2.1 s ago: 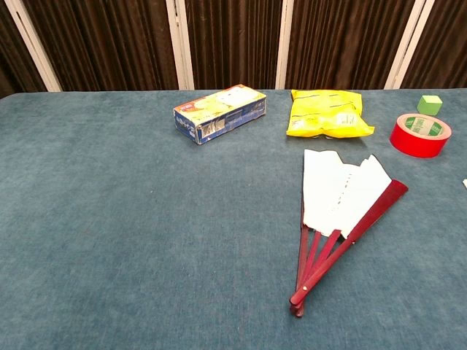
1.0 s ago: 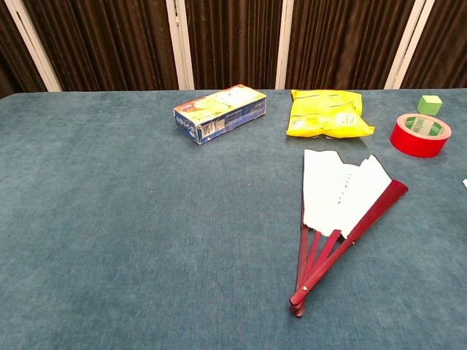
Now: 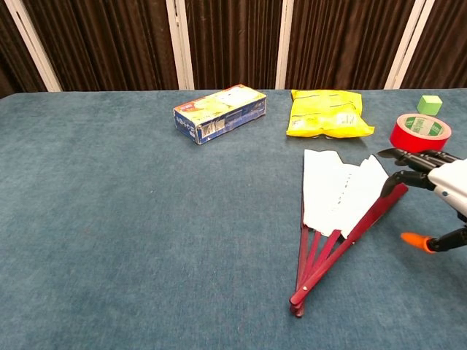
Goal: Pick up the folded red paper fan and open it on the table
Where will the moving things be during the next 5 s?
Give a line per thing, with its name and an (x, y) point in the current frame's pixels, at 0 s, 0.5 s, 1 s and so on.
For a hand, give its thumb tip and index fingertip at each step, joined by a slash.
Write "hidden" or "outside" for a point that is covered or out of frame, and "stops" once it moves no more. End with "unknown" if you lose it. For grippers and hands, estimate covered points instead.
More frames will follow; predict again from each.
red and white paper folding fan: (340, 209) (340, 209) (340, 209) (340, 209) (337, 209) (332, 206) (329, 203) (328, 201) (332, 192) (338, 177) (335, 144)
right robot hand: (403, 236)/(383, 195) (393, 240)/(377, 209) (376, 241)/(364, 216) (368, 236)/(360, 218) (364, 231)/(357, 218) (358, 224)/(352, 211) (355, 217)/(351, 206) (354, 213)/(349, 202) (355, 197)/(349, 187) (357, 173)/(351, 164) (343, 127)/(339, 118)

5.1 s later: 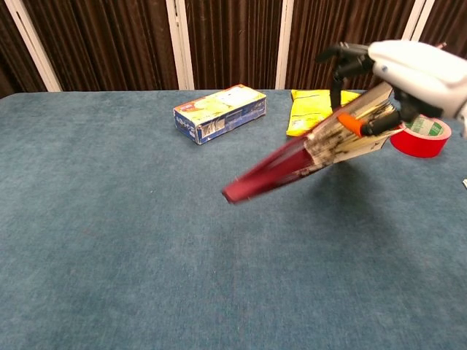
red and white paper folding fan: (334, 136) (303, 82) (222, 59) (147, 50) (124, 55) (129, 62) (135, 62) (130, 52) (137, 44) (137, 32) (155, 41)
left robot hand: outside outside (31, 201)/(51, 122) (59, 188)/(71, 120) (81, 163)/(80, 108) (93, 141)/(82, 100) (120, 135)/(109, 118) (107, 127)/(96, 109) (83, 109)/(69, 92) (60, 87)/(44, 67) (50, 84)/(36, 64)
right robot hand: (339, 117)/(336, 109) (302, 34)/(297, 23) outside outside outside outside outside outside outside outside outside

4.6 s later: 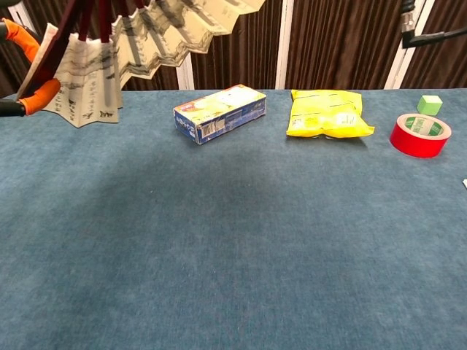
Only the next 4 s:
red and white paper folding fan: (136, 29) (160, 44) (182, 52) (196, 57) (182, 74) (172, 114) (168, 128) (168, 148) (179, 157)
left robot hand: (57, 83)/(40, 63) (49, 84)/(34, 64) (61, 81)/(49, 61) (68, 72)/(57, 52) (70, 70)/(63, 54) (68, 78)/(69, 63) (63, 133)/(93, 34) (42, 155)/(82, 79) (0, 182)/(8, 110)
right robot hand: outside outside outside (333, 0)/(330, 0) (339, 24)/(333, 0) (350, 54)/(338, 0) (376, 59)/(352, 7) (374, 70)/(352, 19) (377, 76)/(355, 26)

